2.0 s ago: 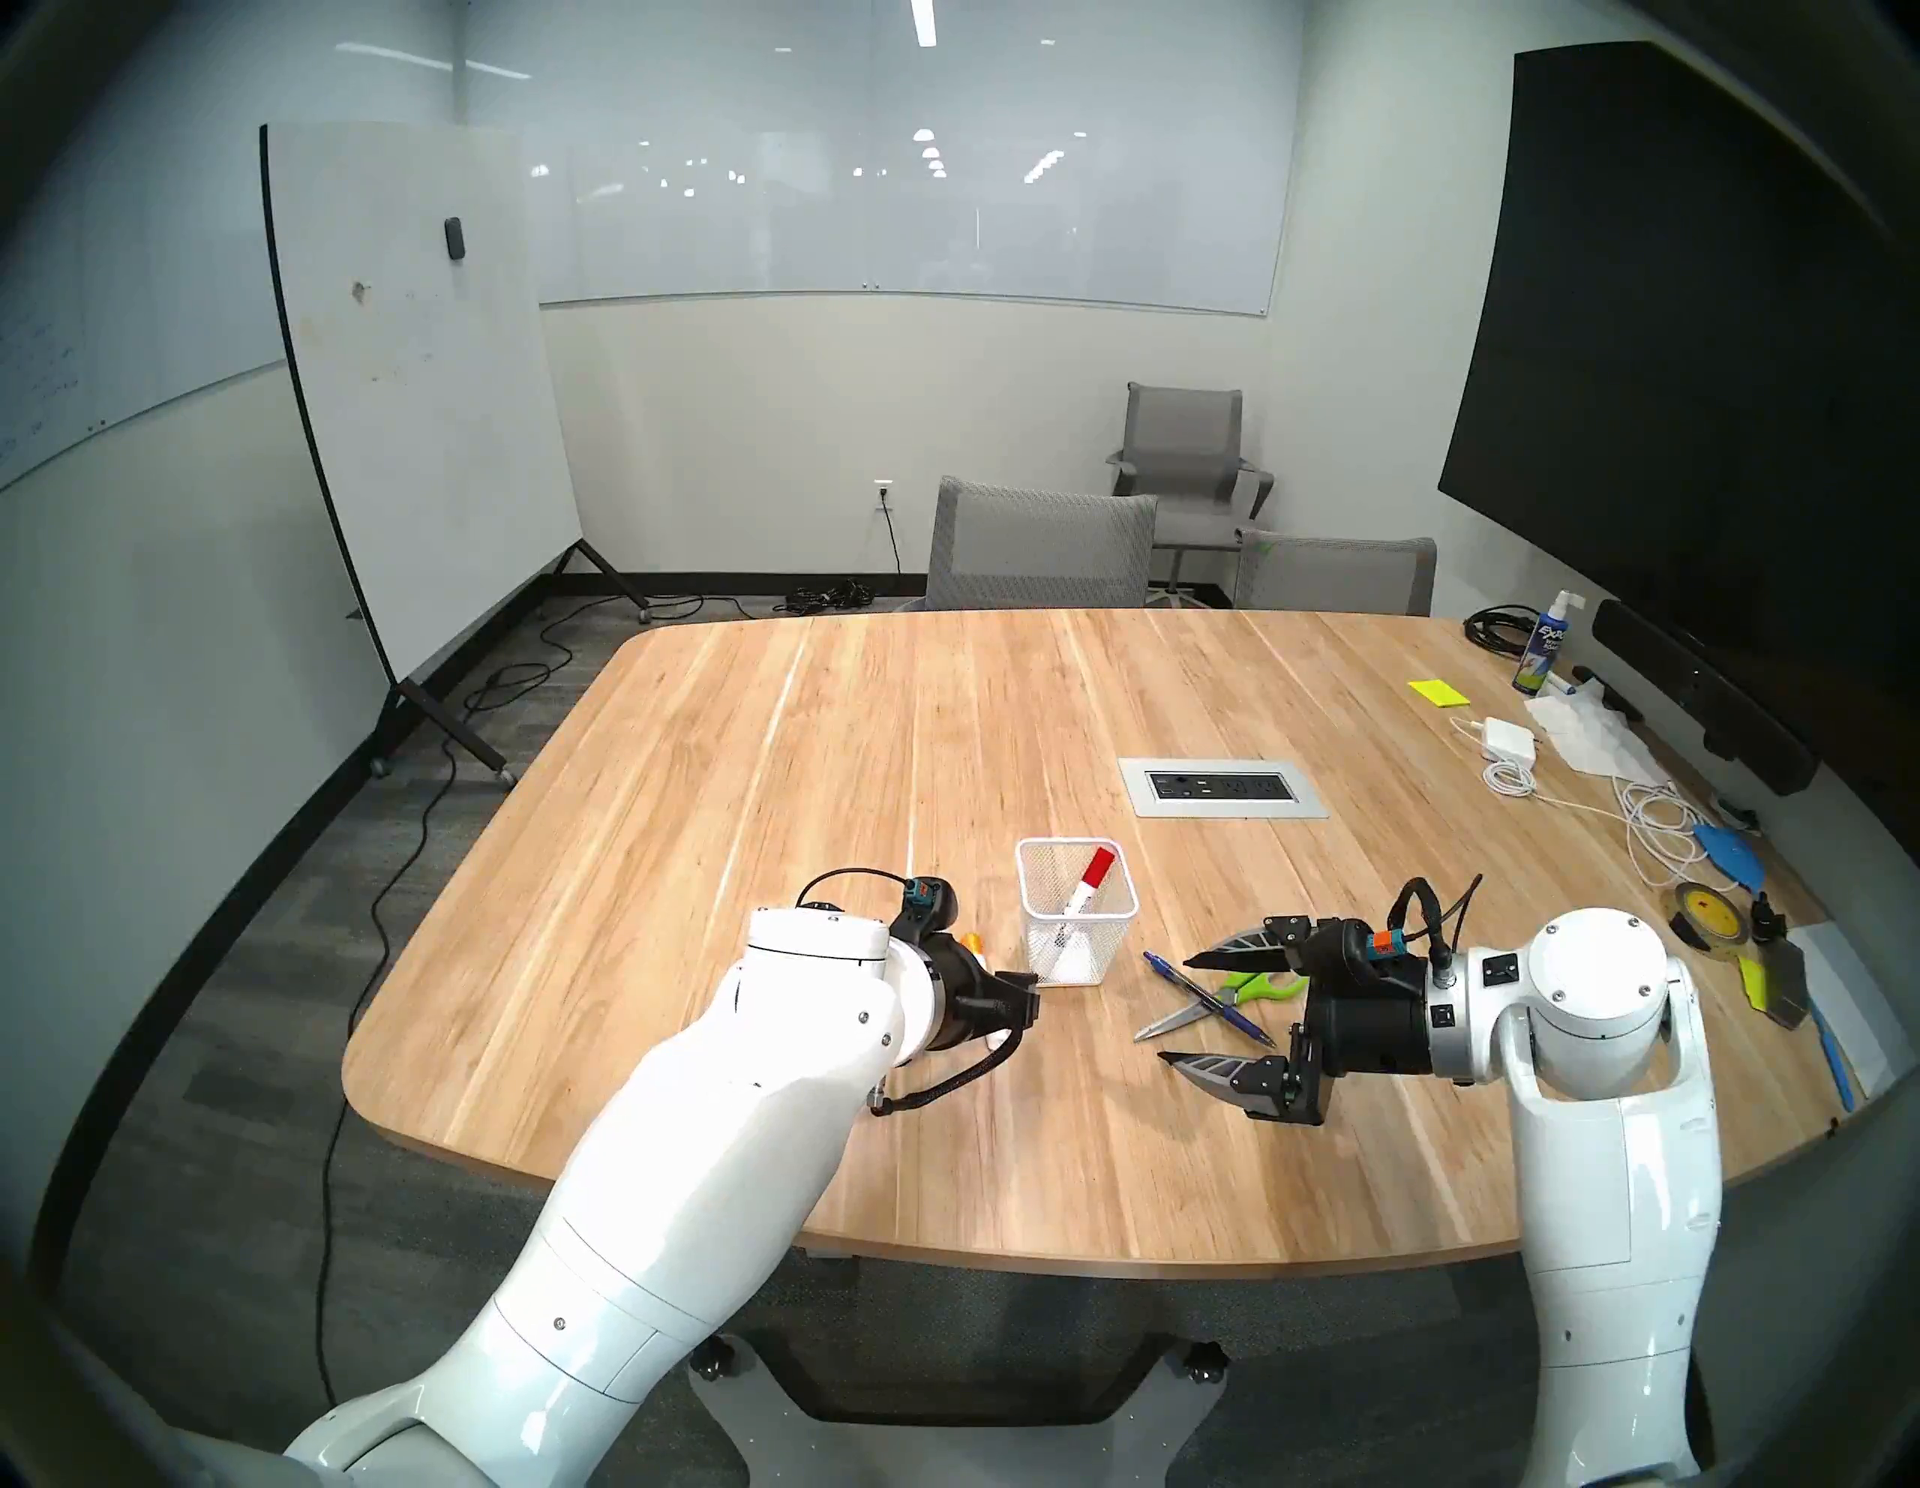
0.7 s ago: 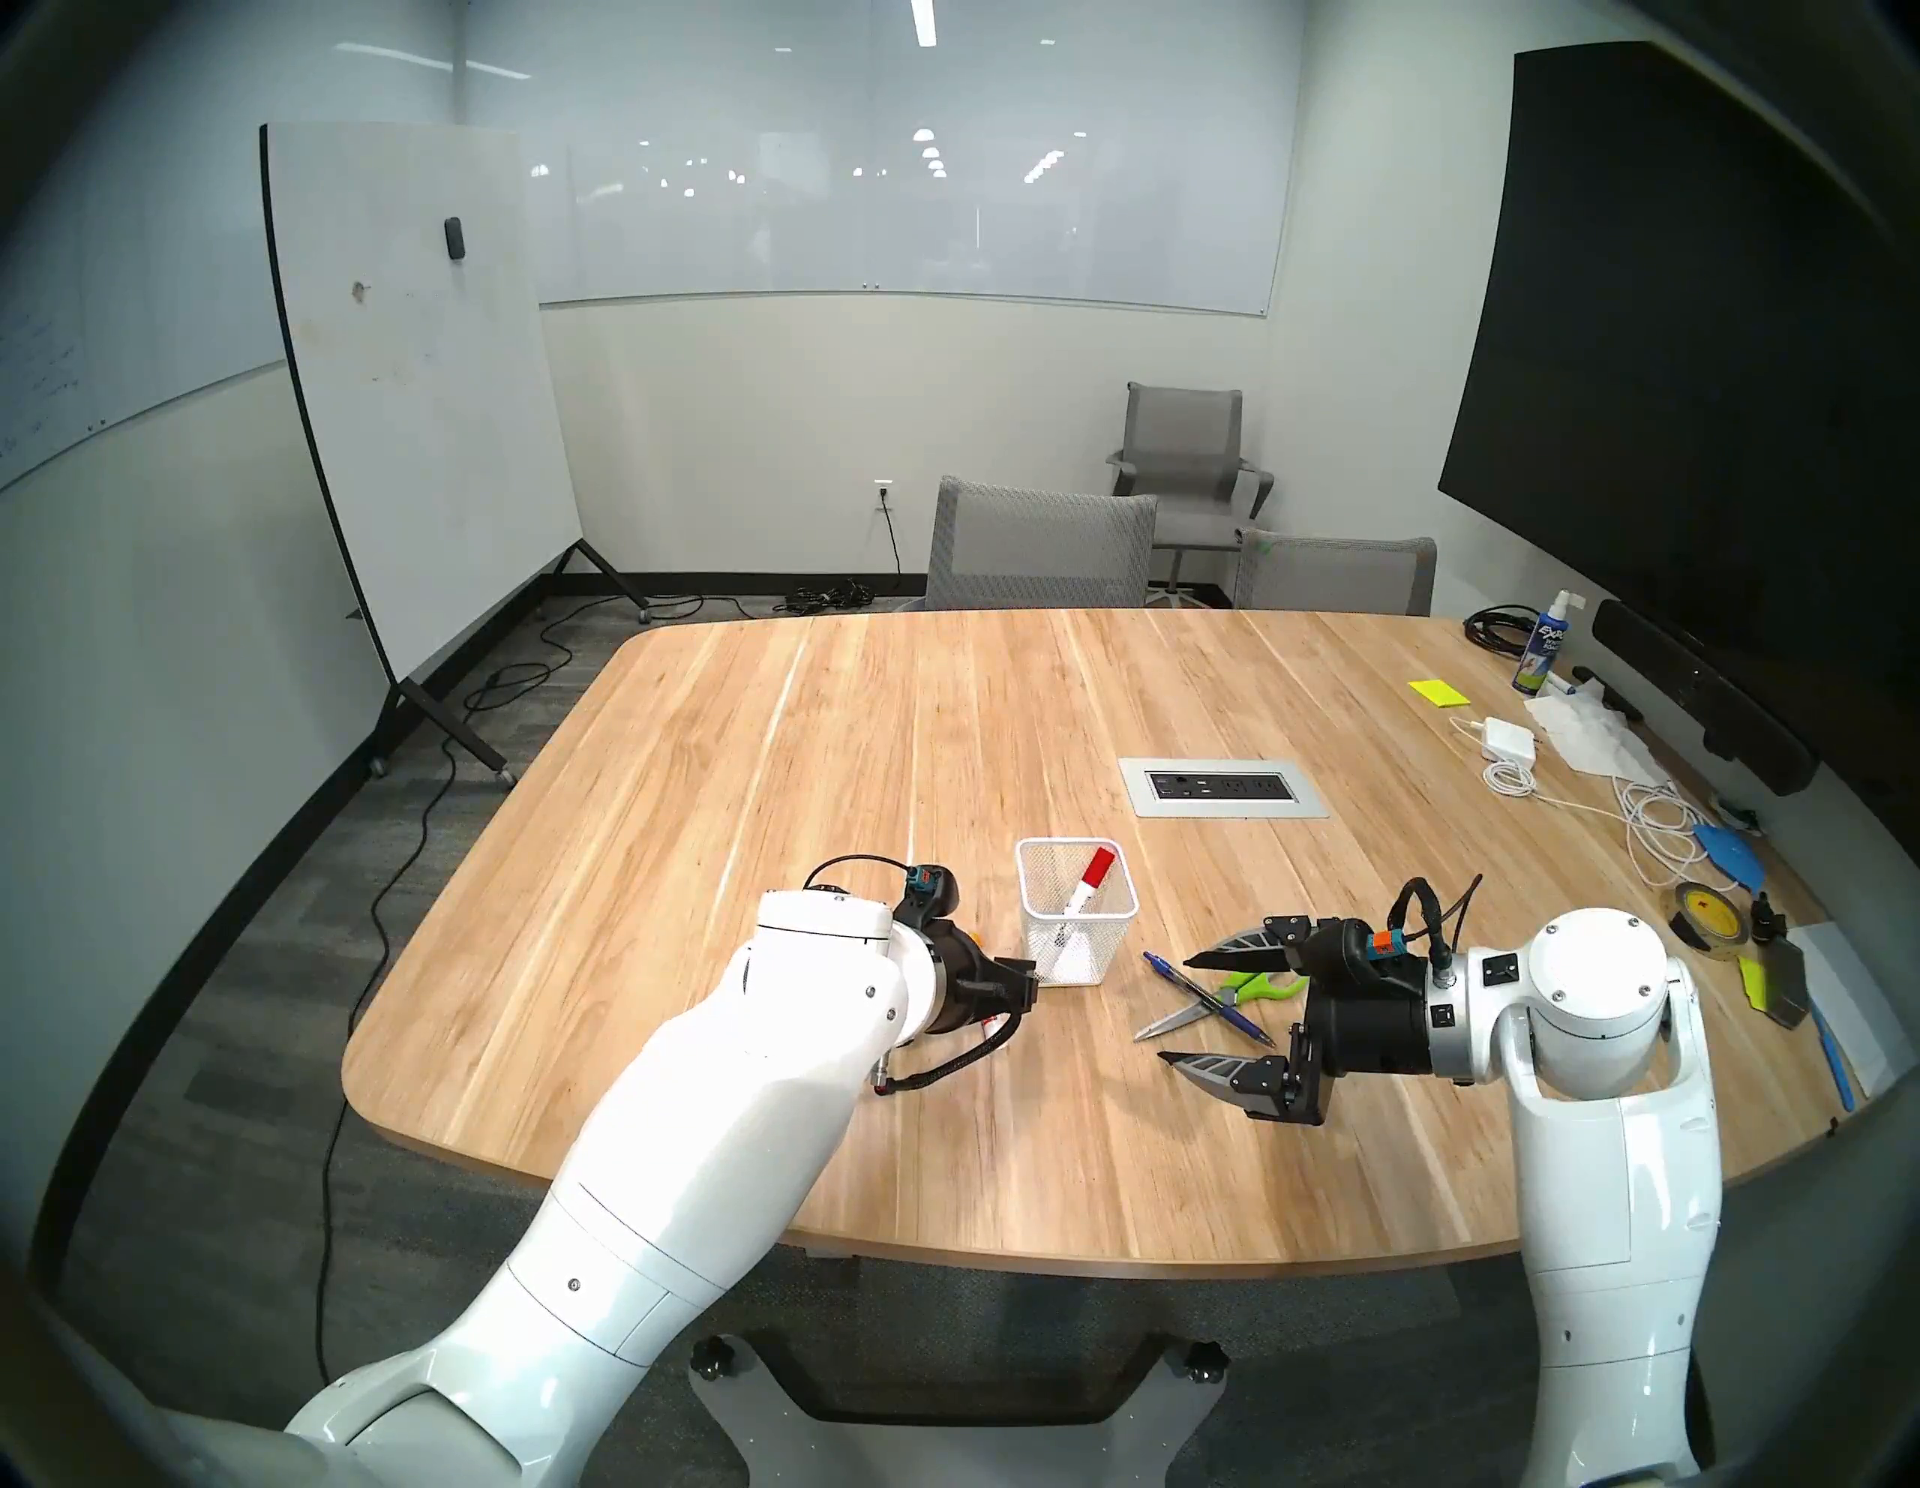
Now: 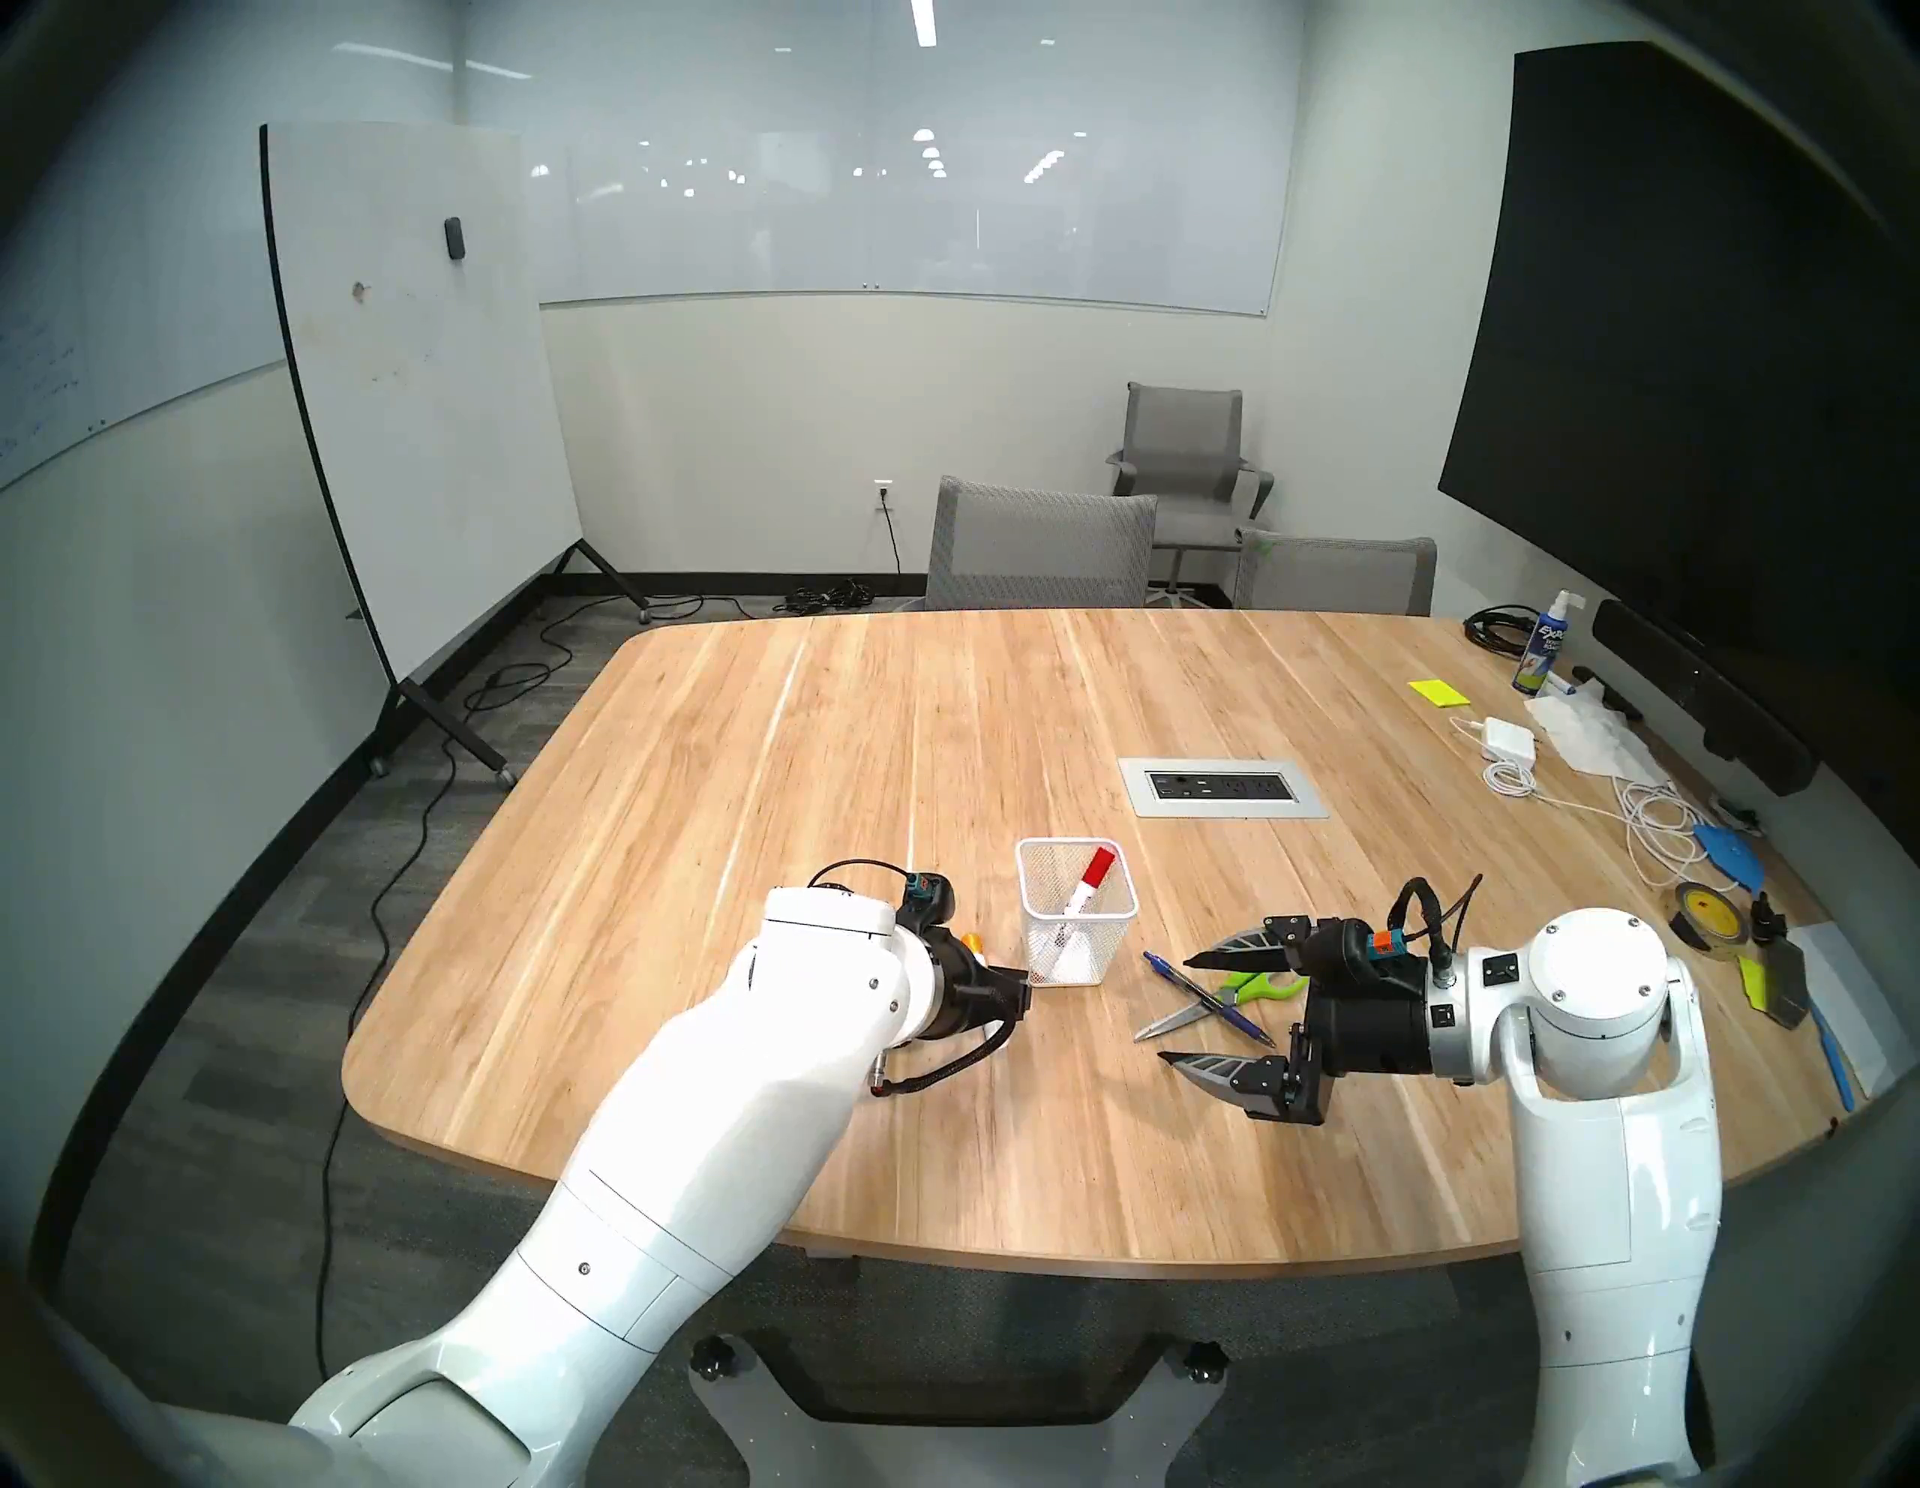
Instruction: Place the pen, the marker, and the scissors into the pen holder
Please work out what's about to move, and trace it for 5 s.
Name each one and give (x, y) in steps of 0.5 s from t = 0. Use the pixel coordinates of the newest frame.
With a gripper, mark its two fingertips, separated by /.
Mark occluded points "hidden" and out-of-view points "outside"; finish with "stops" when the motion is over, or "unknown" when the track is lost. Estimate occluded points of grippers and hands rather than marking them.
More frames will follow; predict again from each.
orange-capped marker: (981, 987) (981, 987) (981, 987) (985, 987) (992, 987) (993, 985) (979, 974) (962, 937) (982, 890) (1022, 858) (1072, 866)
robot's left gripper: (951, 981)/(1017, 991) (964, 984)/(1019, 991) (967, 989)/(1022, 996) (974, 993)/(1020, 999) (979, 996)/(1017, 1001) (986, 997)/(1005, 1000) (972, 993)/(990, 995) (951, 953)/(968, 956) (961, 901)/(979, 904) (1018, 879)/(1036, 884) (1052, 880)/(1071, 886)

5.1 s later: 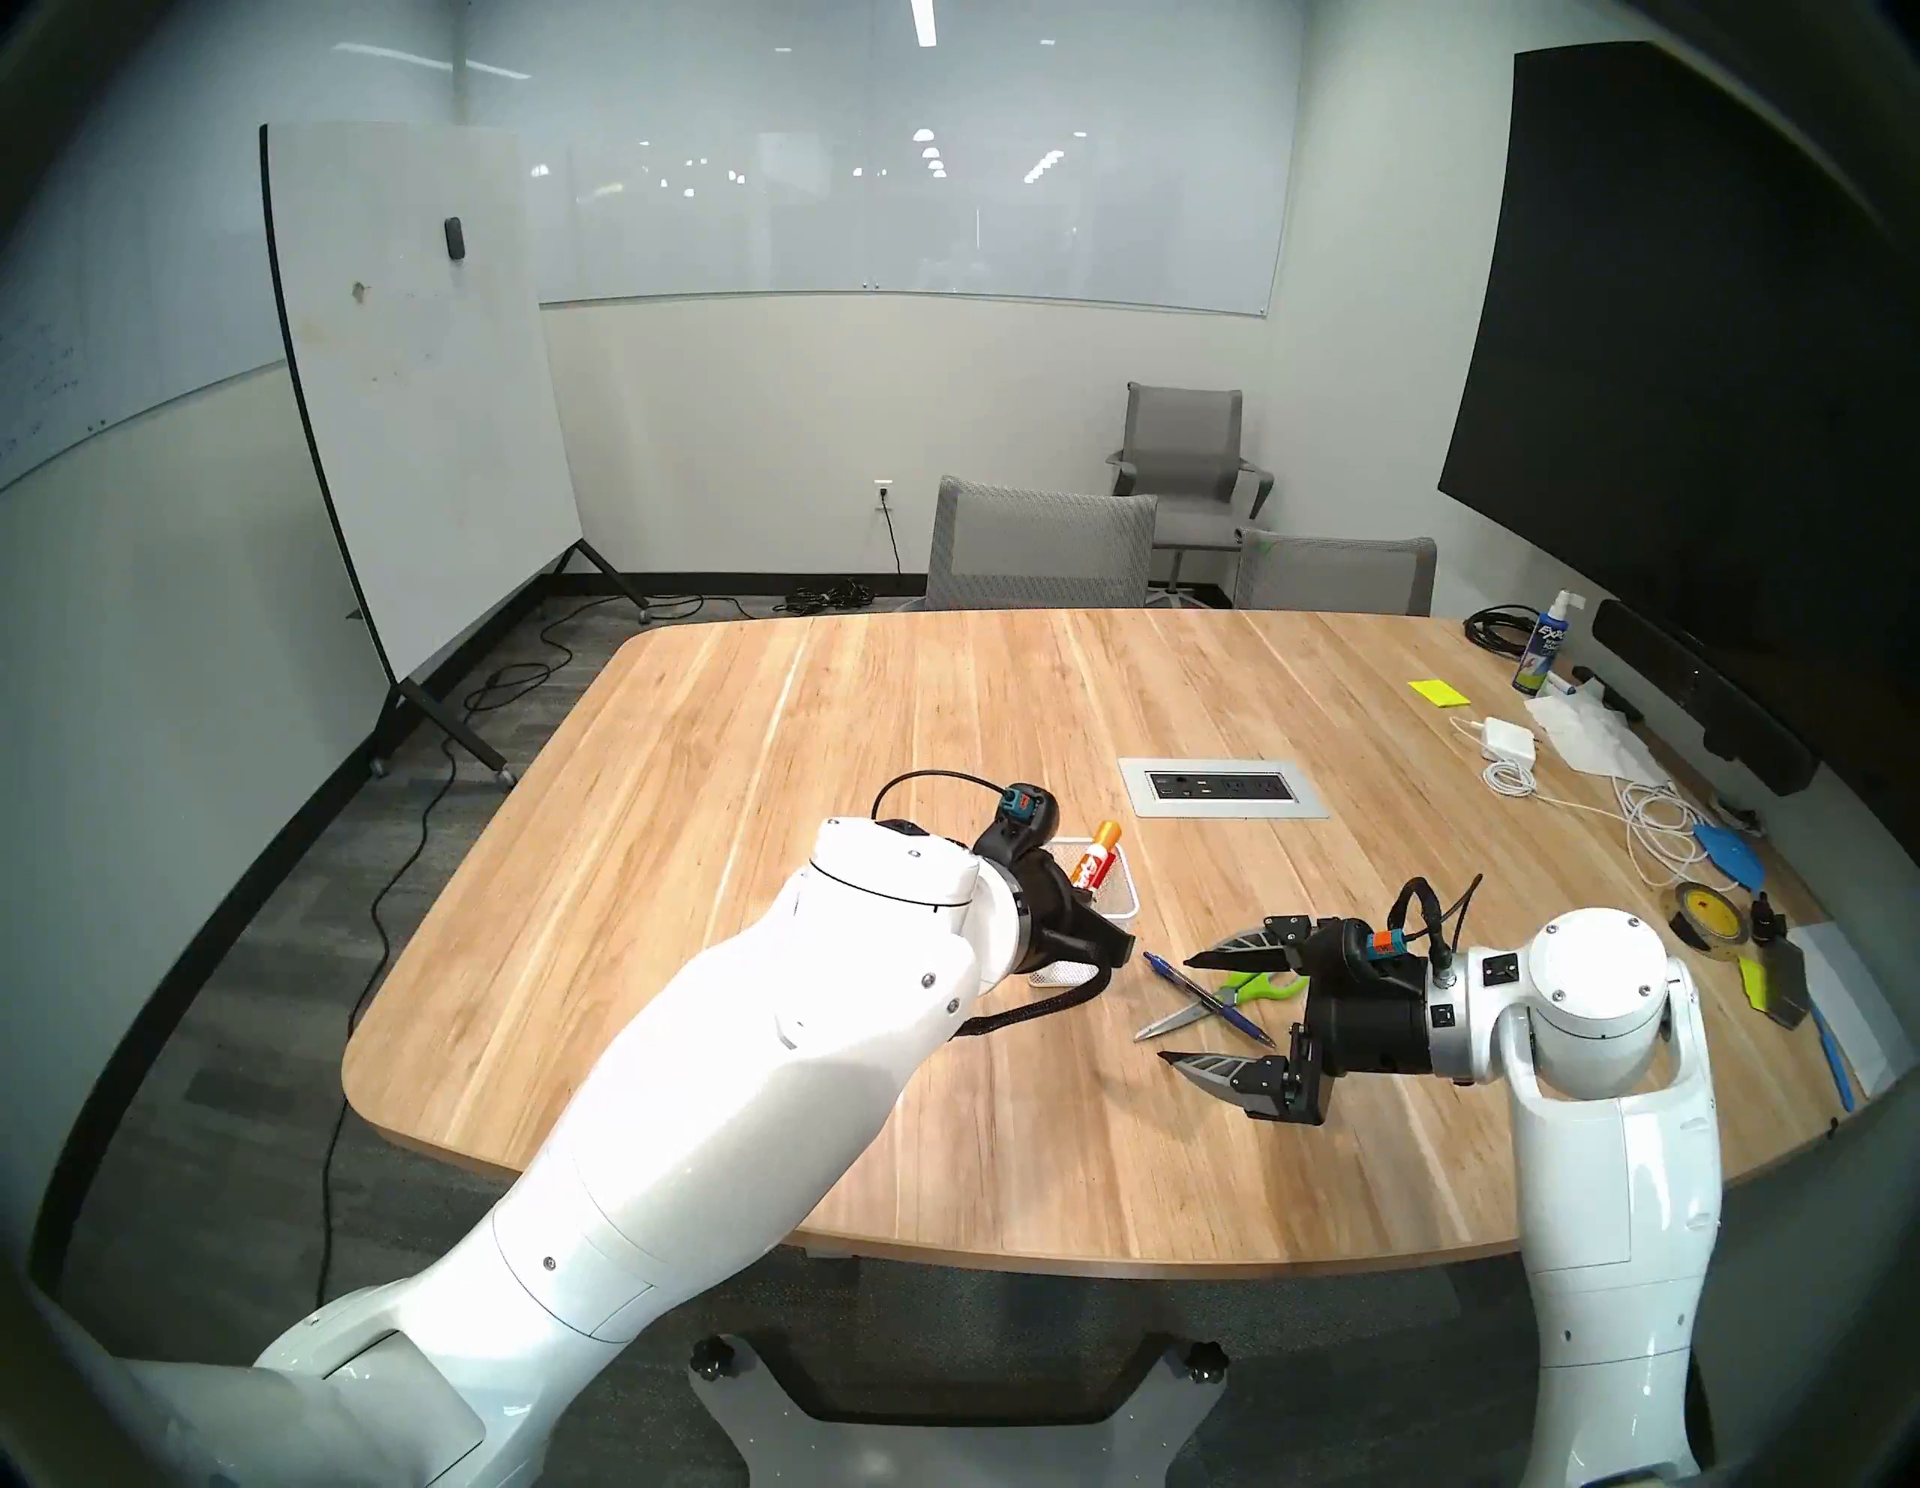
orange-capped marker: (1083, 870) (1092, 891) (1104, 918) (1112, 941) (1119, 954) (1126, 962) (1133, 960) (1140, 957) (1142, 963) stops
robot's left gripper: (1070, 894)/(1089, 900) (1076, 916)/(1094, 926) (1080, 946)/(1096, 958) (1089, 961)/(1104, 975) (1085, 996)/(1099, 1010) (1101, 992)/(1116, 1007) (1111, 988)/(1123, 1001) (1112, 987)/(1125, 1000) (1112, 993)/(1125, 1005) (1114, 1001)/(1127, 1014) (1119, 1006)/(1132, 1019)
robot's right gripper: (1192, 962)/(1168, 1052) (1192, 962)/(1168, 1052) (1192, 962)/(1168, 1052) (1192, 962)/(1168, 1052) (1192, 962)/(1168, 1052) (1192, 962)/(1168, 1052) (1192, 962)/(1168, 1052) (1192, 961)/(1167, 1052) (1164, 993)/(1160, 1009) (1153, 995)/(1152, 998) (1156, 977)/(1155, 981)

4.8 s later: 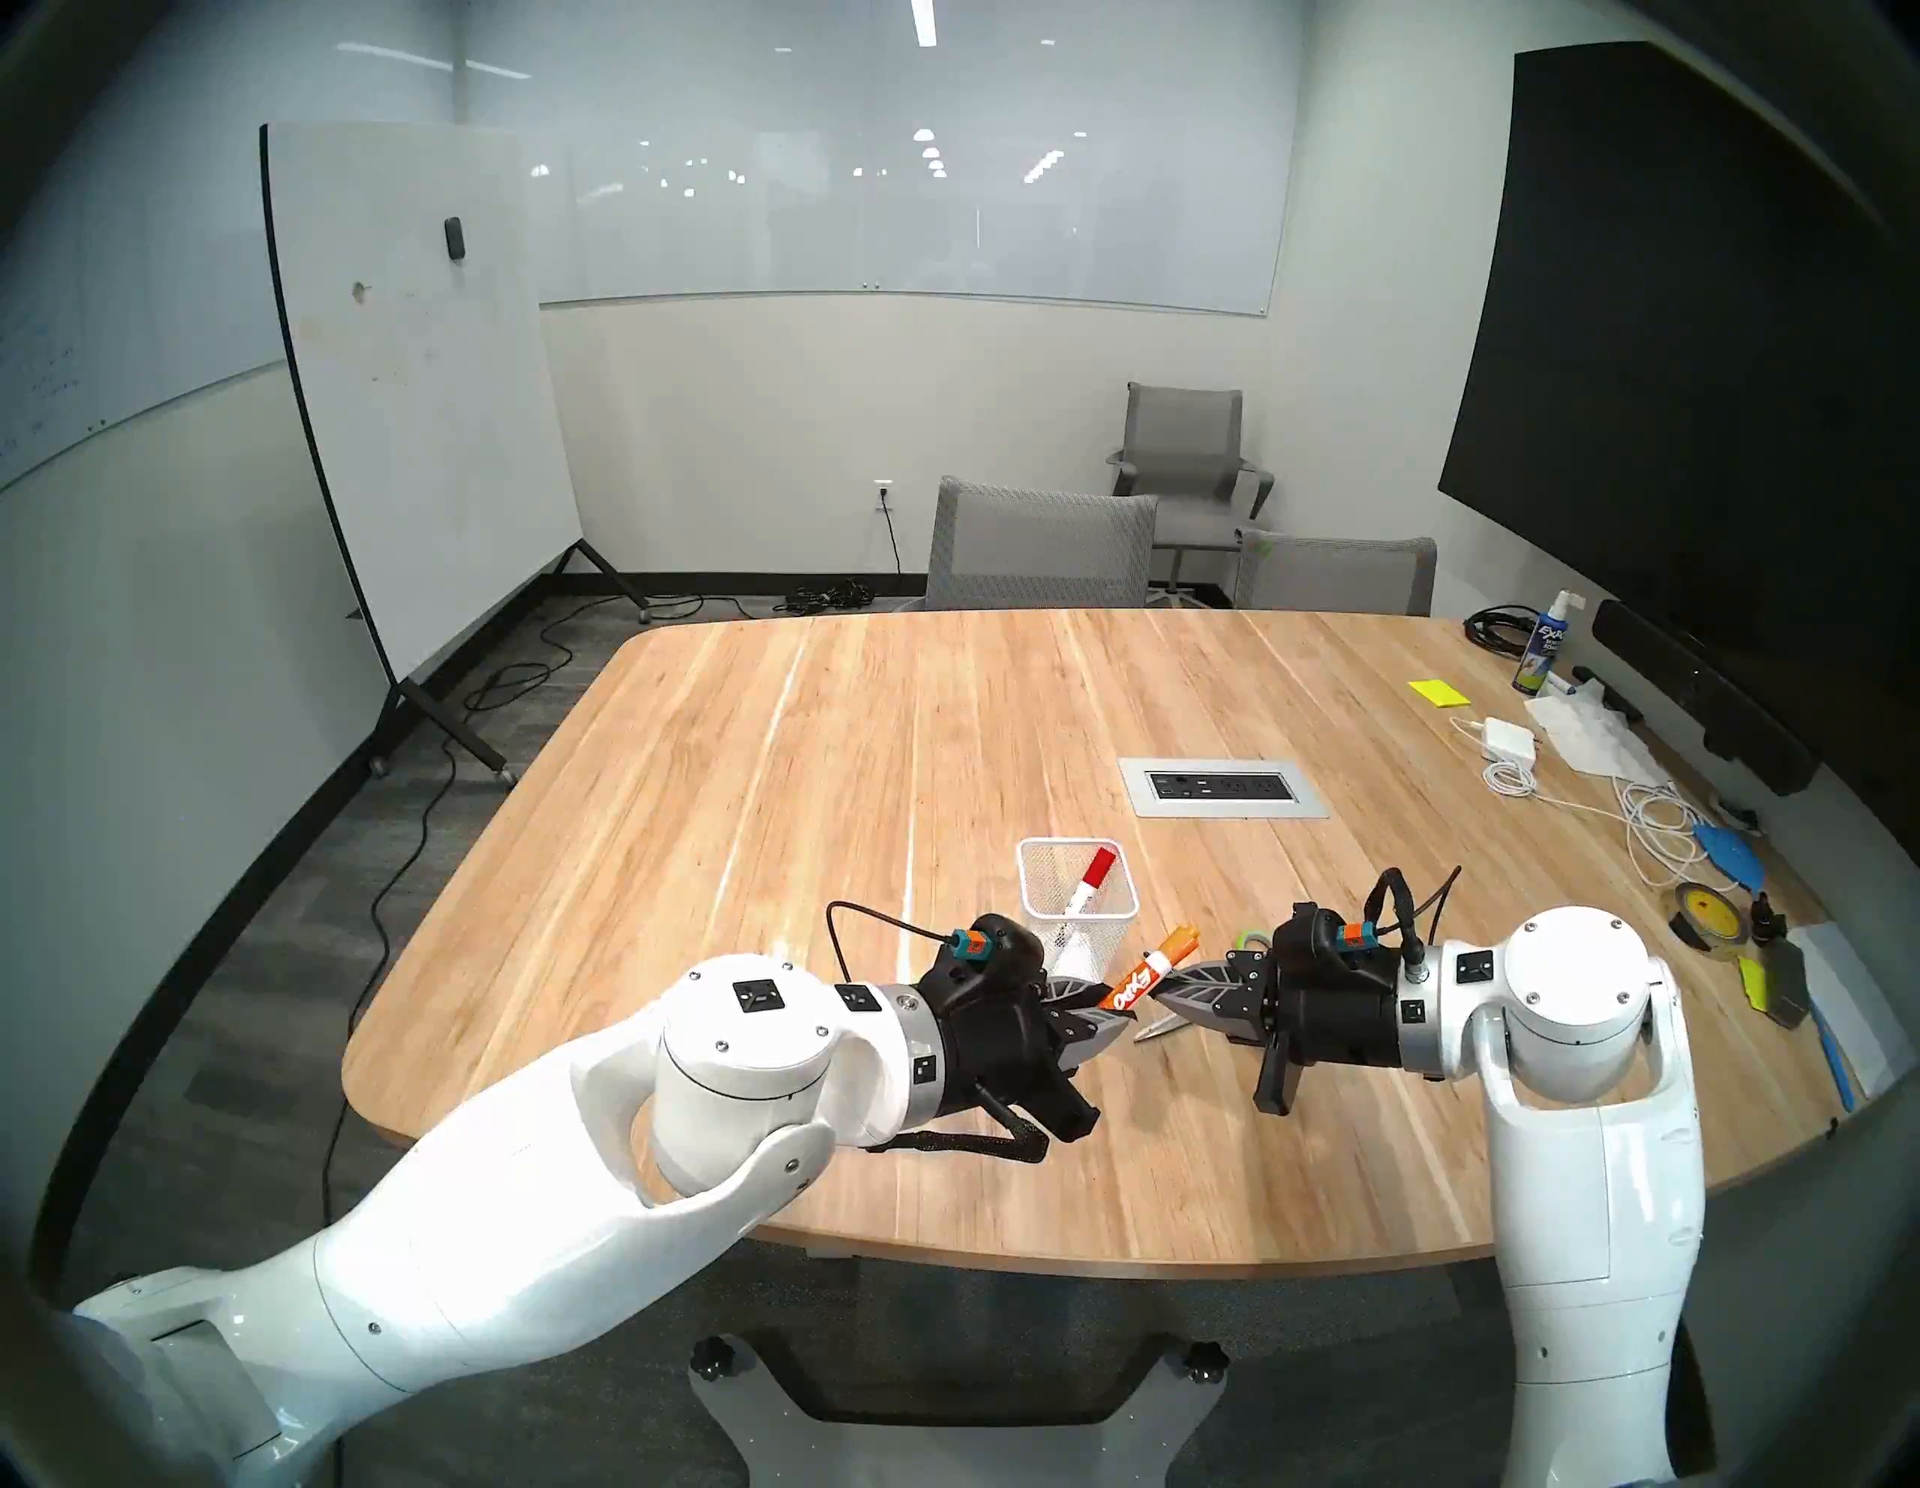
orange-capped marker: (1149, 972) (1155, 975) (1142, 979) (1133, 982) (1132, 983) (1126, 979) (1103, 983) (1096, 982) (1101, 977) (1110, 973) (1118, 968)
robot's right gripper: (1153, 986)/(1152, 989) (1157, 962)/(1156, 966) (1139, 960)/(1138, 963) (1136, 959)/(1135, 962) (1134, 959)/(1133, 963) (1149, 955)/(1148, 959) (1170, 950)/(1164, 971) (1197, 909)/(1171, 1007) (1205, 899)/(1178, 989) (1202, 905)/(1183, 991) (1188, 927)/(1178, 1021)

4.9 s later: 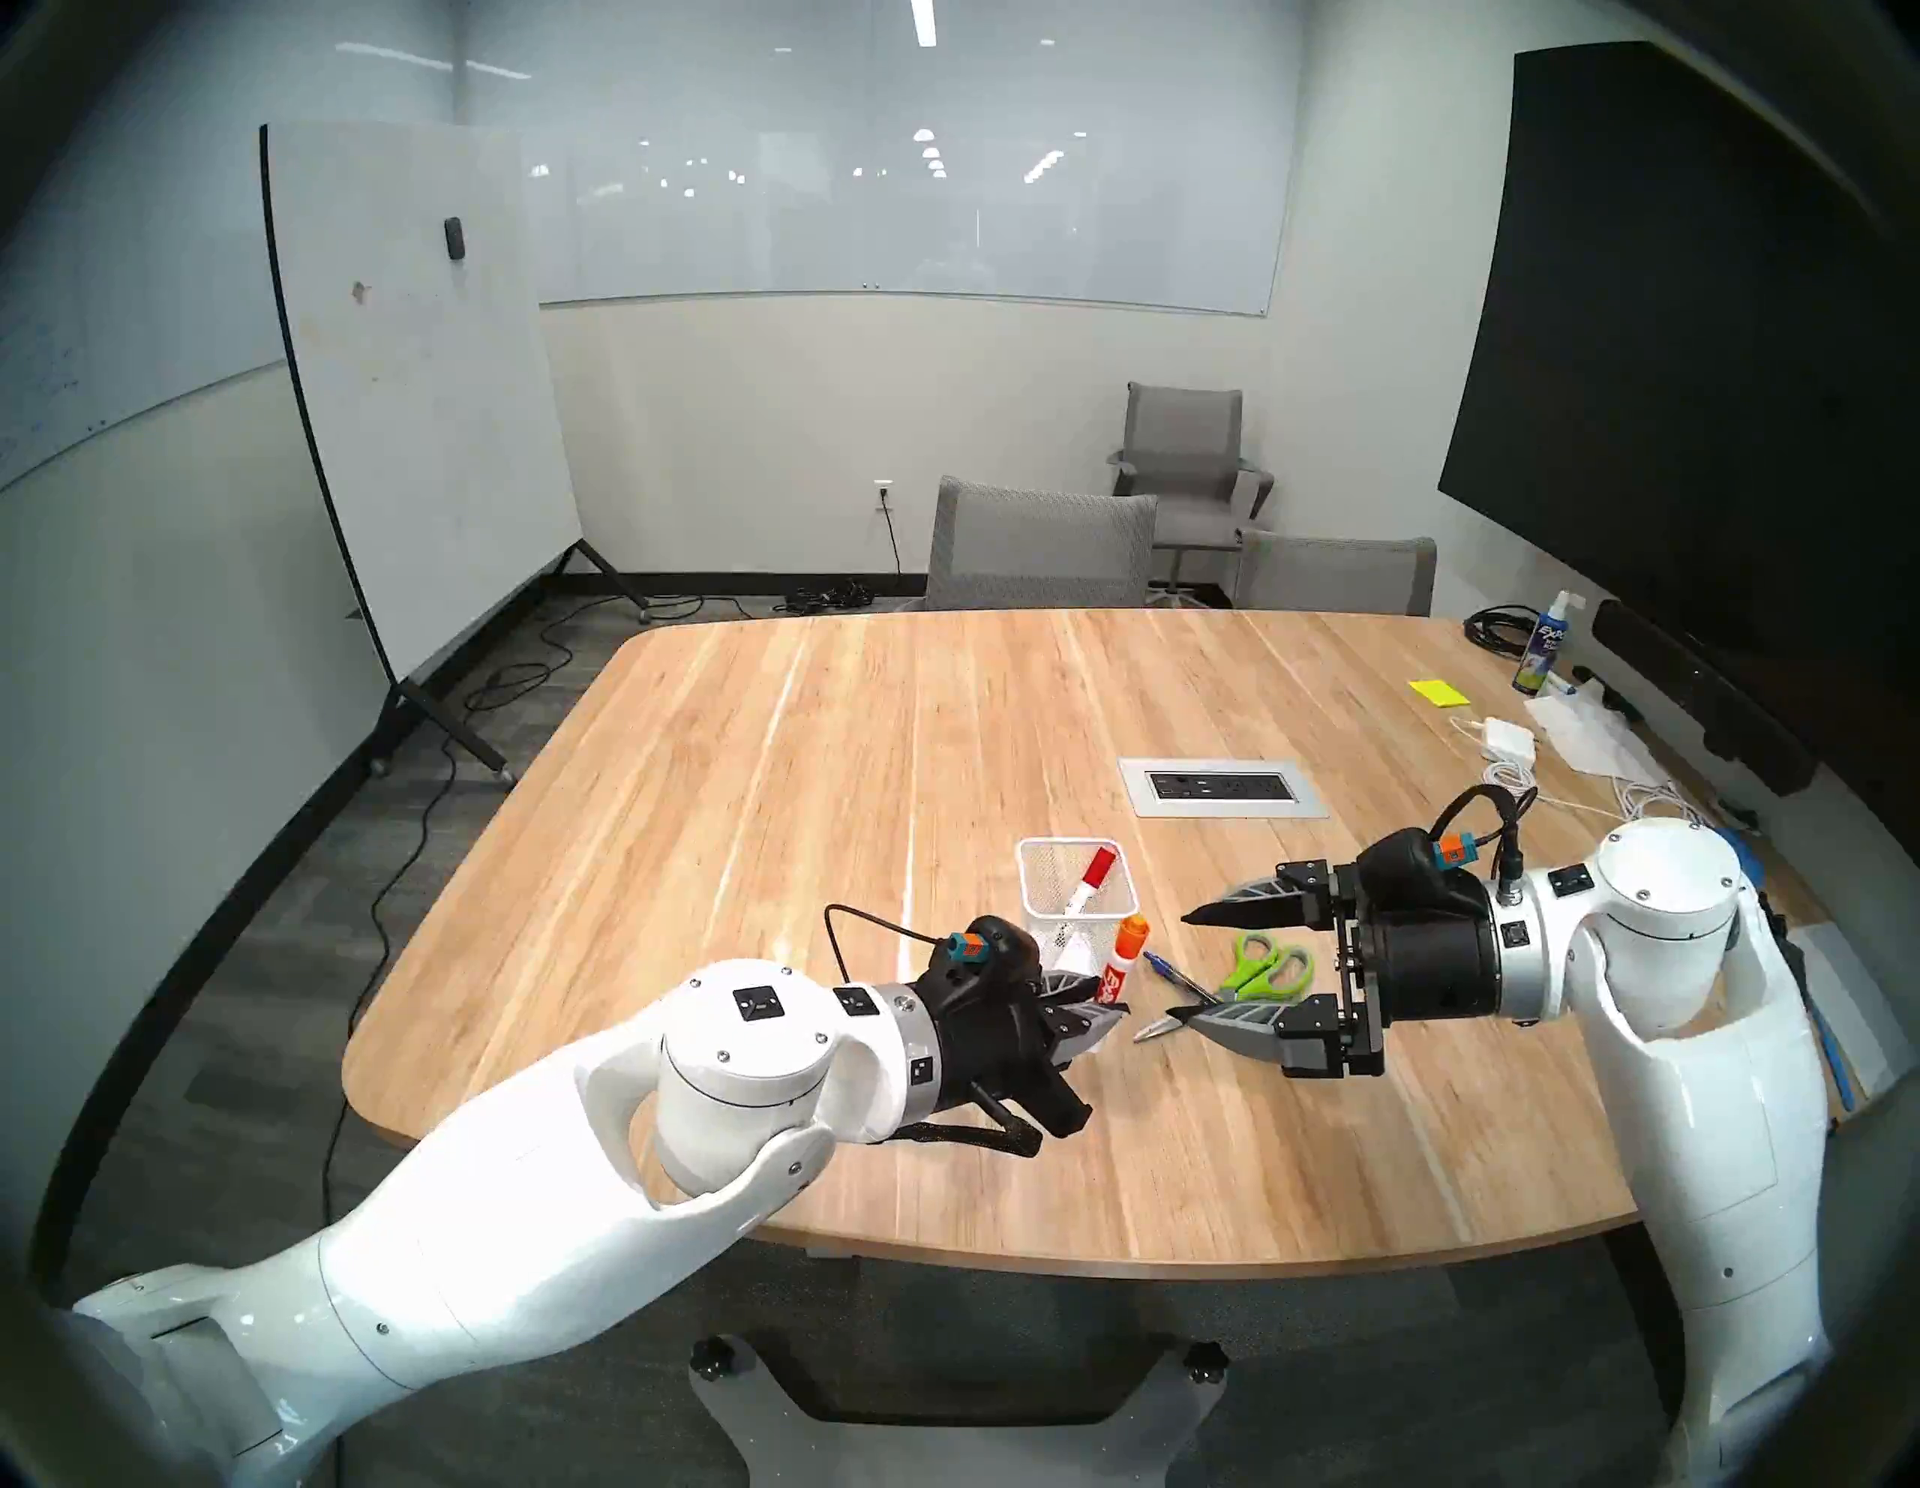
orange-capped marker: (1116, 969) (1124, 964) (1132, 958) (1141, 955) (1144, 955) (1138, 963) (1138, 972) (1148, 971) (1158, 970) (1170, 969) (1185, 969)
robot's left gripper: (1110, 997)/(1123, 1010) (1130, 982)/(1142, 995) (1131, 981)/(1144, 994) (1129, 989)/(1141, 1002) (1142, 982)/(1155, 995) (1127, 996)/(1141, 1009) (1135, 1000)/(1148, 1014) (1148, 1003)/(1161, 1017) (1152, 1002)/(1166, 1016) (1167, 1003)/(1180, 1017) (1181, 1001)/(1194, 1016)
robot's right gripper: (1191, 922)/(1179, 1013) (1184, 943)/(1181, 1041) (1184, 956)/(1183, 1057) (1180, 963)/(1181, 1066) (1182, 952)/(1180, 1054) (1189, 943)/(1183, 1041) (1177, 948)/(1171, 1045) (1161, 946)/(1153, 1041) (1161, 942)/(1153, 1005) (1158, 950)/(1153, 990) (1156, 963)/(1154, 972)

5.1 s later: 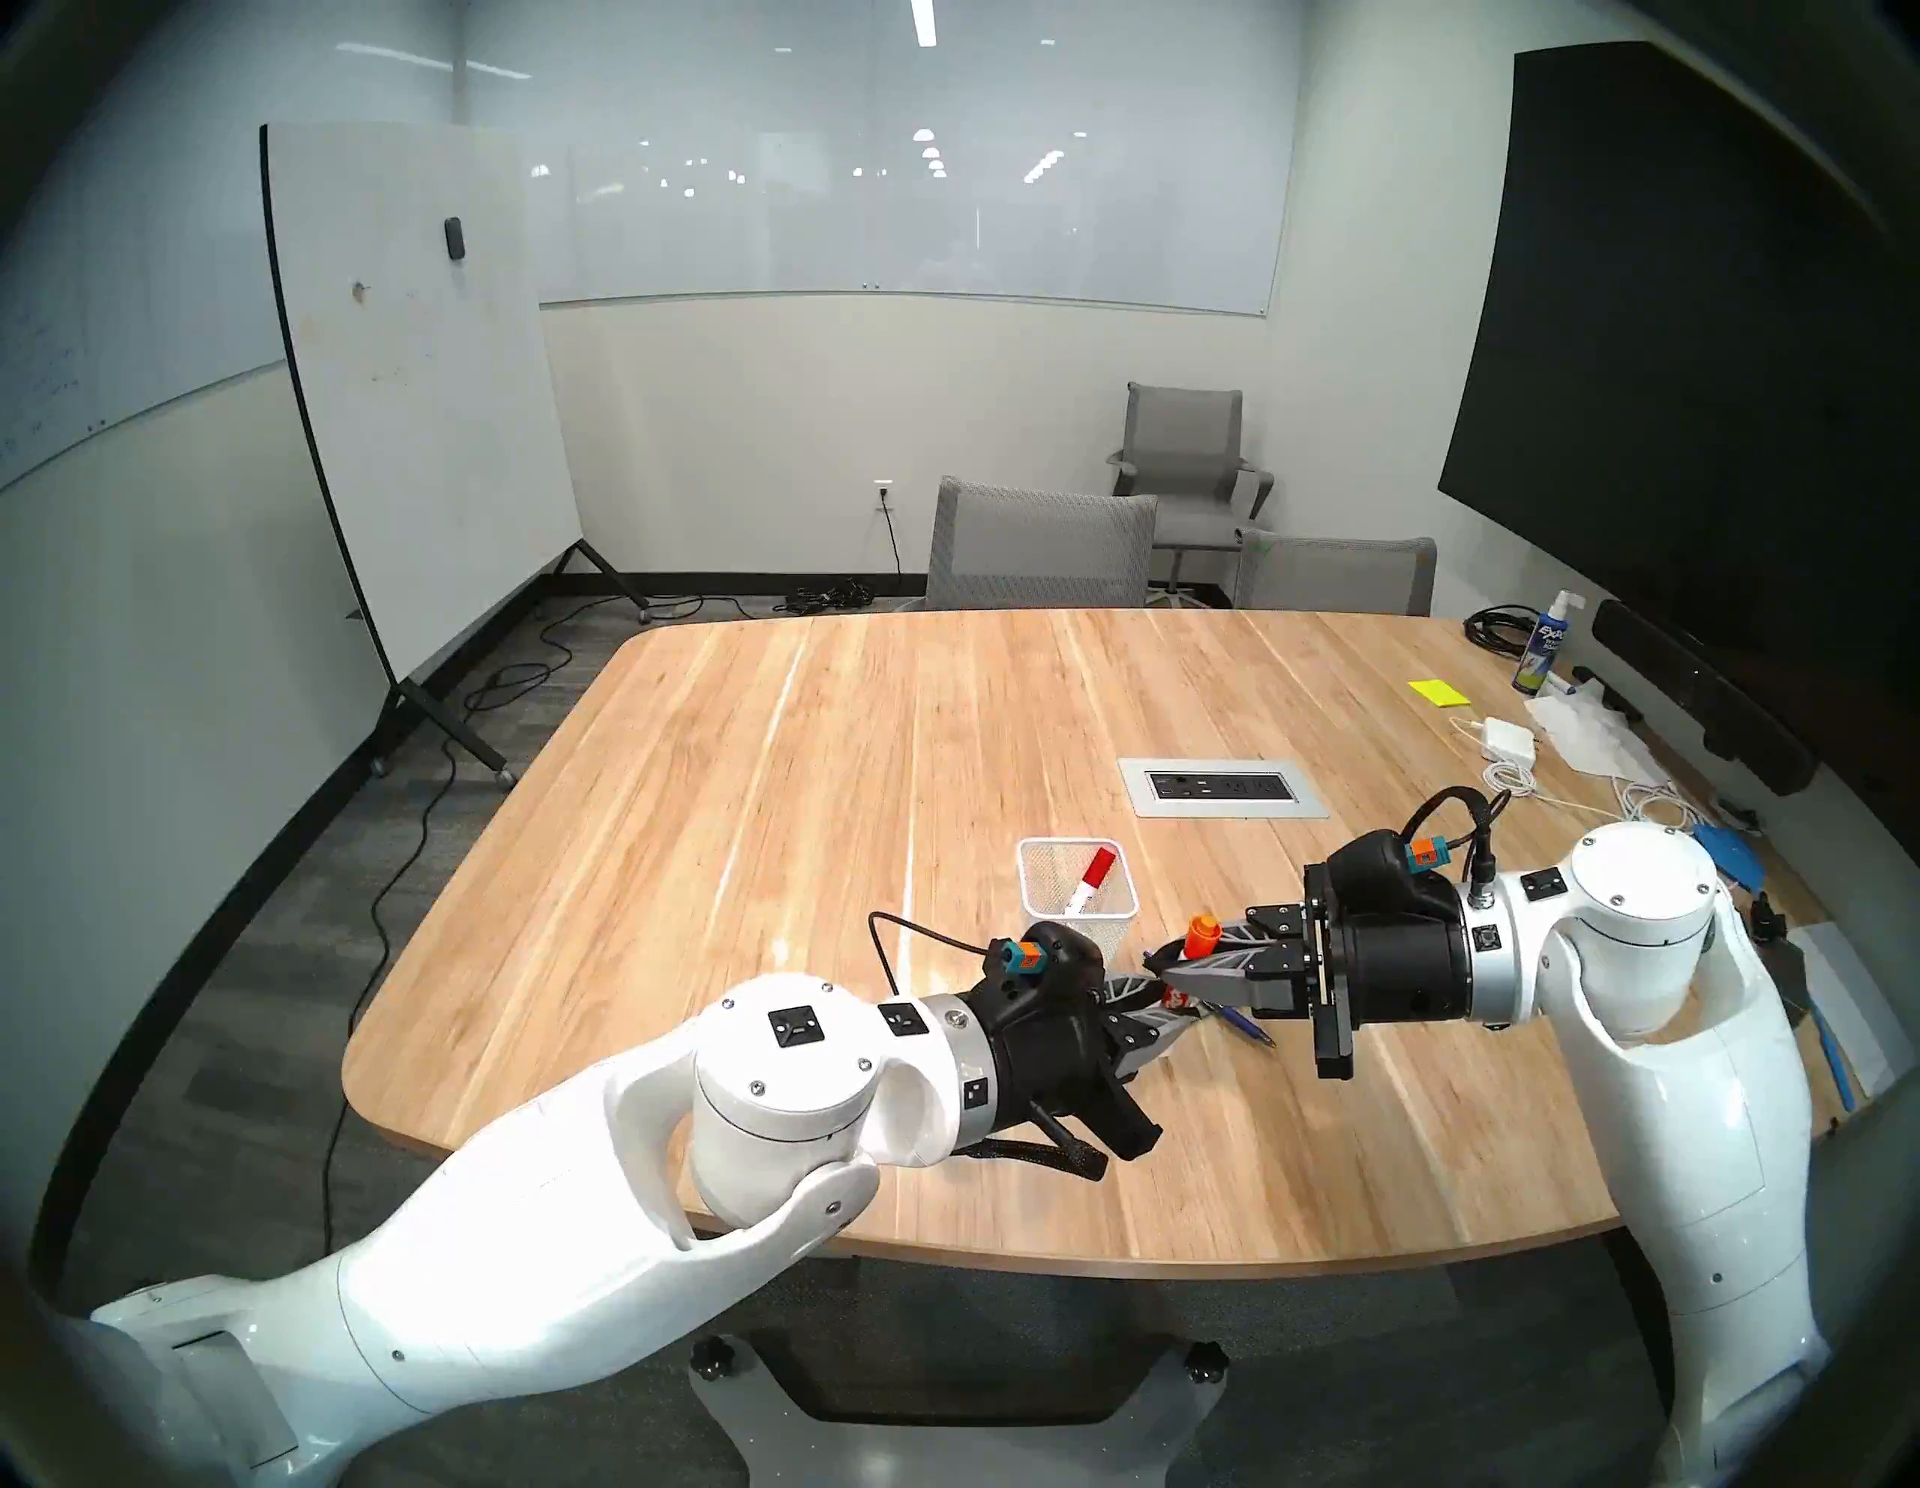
orange-capped marker: (1185, 969) (1182, 975) (1188, 966) (1170, 969) (1140, 945) (1098, 894) (1081, 864) (1069, 834) (1058, 826) (1056, 833) (1060, 842)
robot's left gripper: (1180, 1000)/(1193, 1014) (1151, 974)/(1205, 1026) (1115, 975)/(1198, 1052) (1041, 1009)/(1127, 1087) (974, 1026)/(1058, 1100) (943, 1017)/(1025, 1086) (940, 1005)/(1022, 1072) stops
robot's right gripper: (1155, 962)/(1154, 970) (1154, 955)/(1153, 964) (1163, 945)/(1161, 952) (1145, 947)/(1143, 954) (1116, 922)/(1114, 928) (1075, 873)/(1072, 879) (1053, 842)/(1050, 847) (1052, 805)/(1048, 809) (1033, 803)/(1029, 807) (1038, 804)/(1034, 808) (1043, 826)/(1039, 830)

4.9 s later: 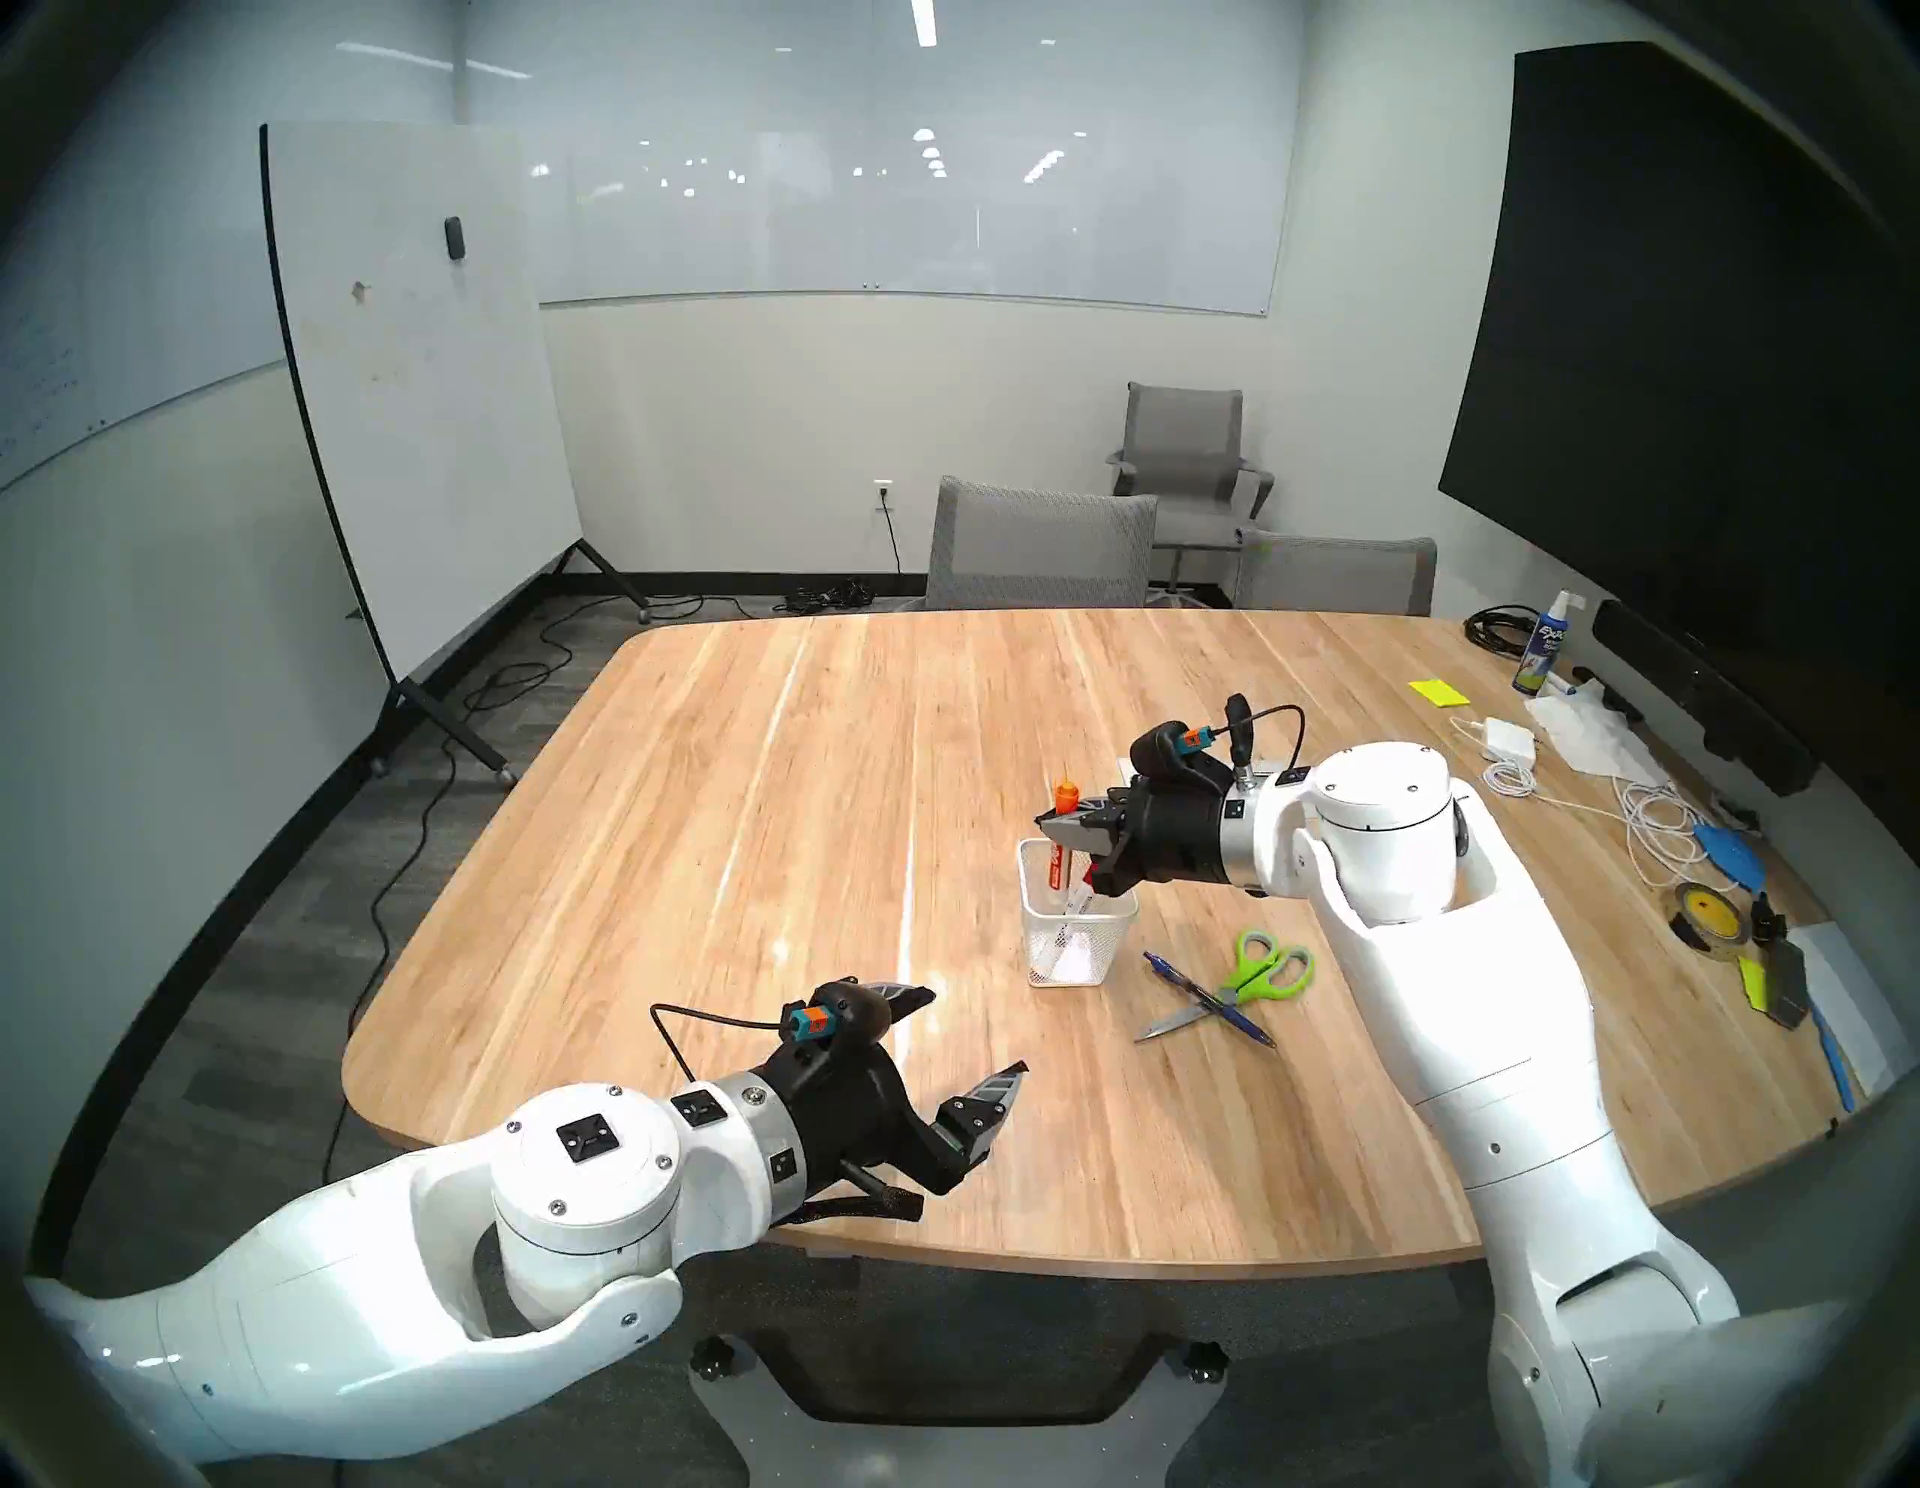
orange-capped marker: (1059, 840) (1062, 852) (1059, 858) (1056, 864) (1059, 867) (1041, 897) stops
robot's right gripper: (1042, 821)/(1039, 825) (1042, 828)/(1039, 832) (1040, 834)/(1036, 838) (1042, 835)/(1029, 848) (1047, 834)/(1031, 850) (1066, 818)/(1019, 865) (1079, 808)/(1032, 857) (1136, 806)/(1092, 859) (1198, 812)/(1158, 872) (1235, 848)/(1203, 916) (1236, 896)/(1206, 966)

